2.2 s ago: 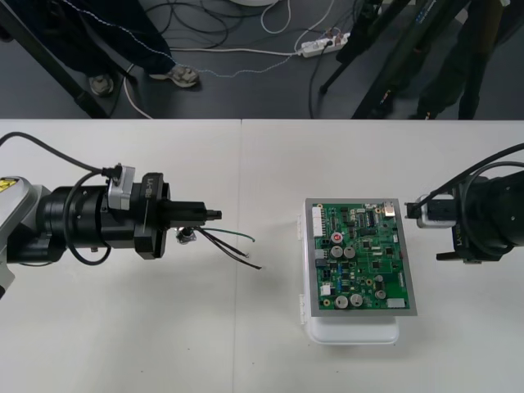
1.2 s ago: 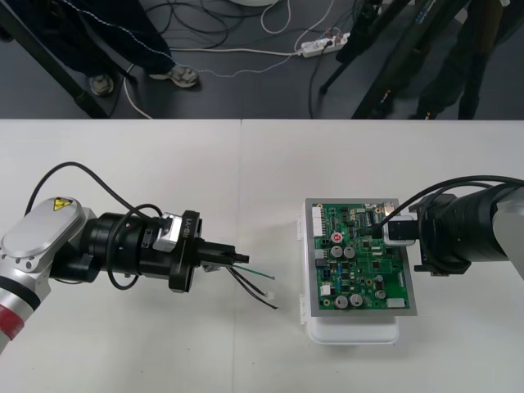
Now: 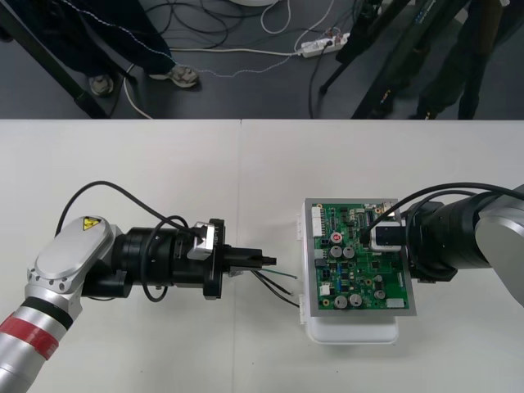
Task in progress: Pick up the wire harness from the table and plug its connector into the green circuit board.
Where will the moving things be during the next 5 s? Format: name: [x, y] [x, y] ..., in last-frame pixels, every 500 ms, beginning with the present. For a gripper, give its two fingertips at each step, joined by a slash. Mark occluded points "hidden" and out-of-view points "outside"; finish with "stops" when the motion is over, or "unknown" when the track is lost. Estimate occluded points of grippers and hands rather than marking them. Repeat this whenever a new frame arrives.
wire harness: [264, 277] [269, 275] [274, 275] [278, 275] [281, 275] stops
robot's left gripper: [257, 267]/[257, 262] [269, 263]/[269, 258] [276, 263]/[276, 258] [284, 268]/[283, 263] [291, 269]/[291, 264] [291, 269]/[291, 264] [291, 269]/[291, 264] [291, 267]/[291, 262] [292, 267]/[292, 263] stops

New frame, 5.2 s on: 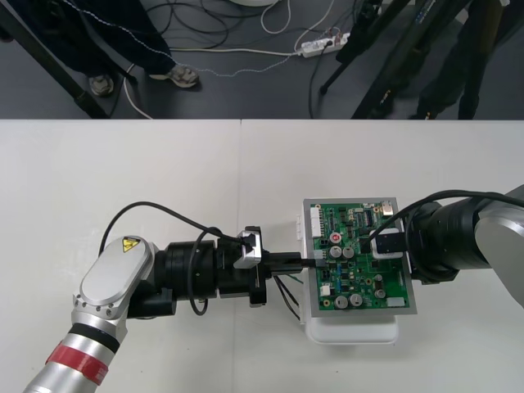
robot's left gripper: [296, 270]/[296, 265] [298, 271]/[297, 266] [301, 272]/[300, 267] [304, 271]/[303, 266] [305, 270]/[304, 266] [305, 270]/[304, 265] [303, 280]/[298, 250] [269, 279]/[266, 247] [210, 244]/[206, 212] [164, 196]/[159, 161] [157, 157]/[153, 116]
robot's right gripper: [406, 268]/[397, 217] [406, 268]/[397, 218] [404, 269]/[397, 219] [403, 270]/[397, 220] [403, 270]/[397, 220] [403, 270]/[397, 220] [403, 271]/[396, 220] [410, 272]/[402, 221] [436, 255]/[430, 200] [435, 241]/[427, 176] [433, 247]/[419, 179]

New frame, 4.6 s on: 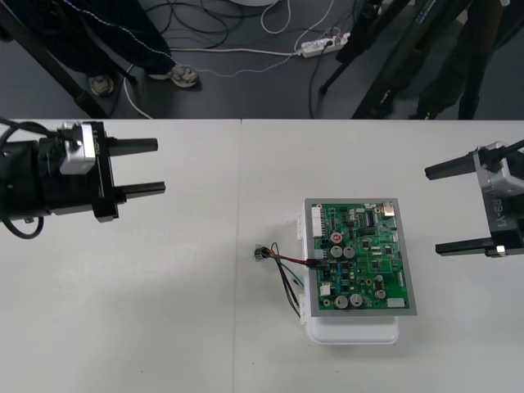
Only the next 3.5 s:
robot's left gripper: [161, 186]/[156, 151] [156, 147]/[153, 104] [159, 102]/[153, 58] [170, 100]/[163, 55] [174, 106]/[168, 62] [178, 112]/[172, 68] stops
robot's right gripper: [434, 242]/[425, 176] [431, 248]/[416, 179] [430, 243]/[414, 173] [436, 240]/[422, 166] [438, 239]/[425, 163] stops

